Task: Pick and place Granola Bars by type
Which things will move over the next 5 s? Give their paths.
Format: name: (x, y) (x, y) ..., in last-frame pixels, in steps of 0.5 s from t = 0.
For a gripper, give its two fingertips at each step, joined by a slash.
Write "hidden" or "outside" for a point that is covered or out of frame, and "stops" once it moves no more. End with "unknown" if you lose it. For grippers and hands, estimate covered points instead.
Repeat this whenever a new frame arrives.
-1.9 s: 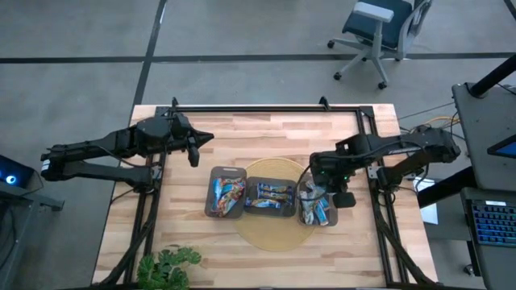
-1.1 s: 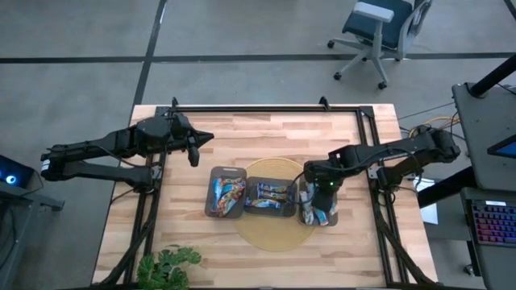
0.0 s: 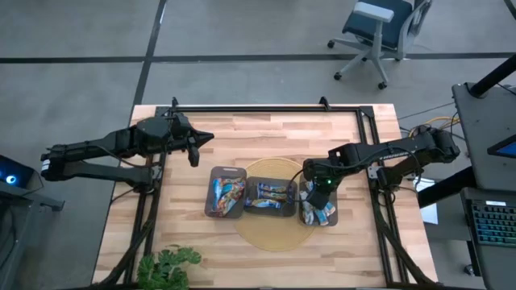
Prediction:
blue and white granola bar: (320, 198) (317, 194) (315, 189) (317, 187) (320, 184) (321, 184) (325, 186) (326, 186) (323, 187) (320, 189) (321, 196)
robot's right gripper: (316, 196)/(317, 195) (311, 199)/(312, 198) (309, 189)/(310, 187) (312, 186)/(312, 185) (317, 184)/(317, 182) (317, 184)/(317, 182) (325, 185)/(325, 183) (323, 182)/(324, 180) (318, 184)/(319, 182) (315, 186)/(315, 185) (320, 195)/(321, 194)

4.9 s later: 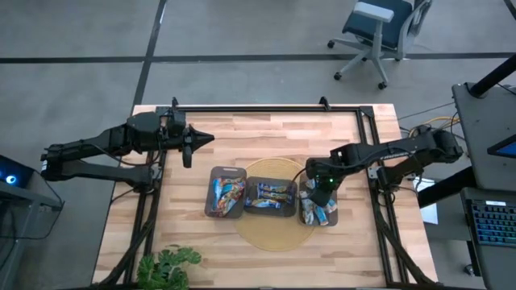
blue and white granola bar: (321, 196) (321, 197) (319, 205) stops
robot's left gripper: (214, 137)/(214, 137) (214, 137)/(214, 137) (214, 137)/(214, 137) (214, 137)/(214, 137) (214, 137)/(214, 137) (214, 136)/(214, 136) (222, 155)/(222, 155) (218, 158)/(218, 158) (217, 161)/(217, 161) (216, 169)/(216, 169) (212, 169)/(212, 169)
robot's right gripper: (319, 193)/(320, 192) (318, 196)/(319, 194) (315, 201)/(319, 195) (306, 193)/(306, 192) (303, 173)/(303, 173) (324, 154)/(324, 154) (335, 173)/(335, 173) (347, 170)/(347, 170) (338, 172)/(338, 171) (335, 174)/(335, 174) (335, 175)/(335, 175)

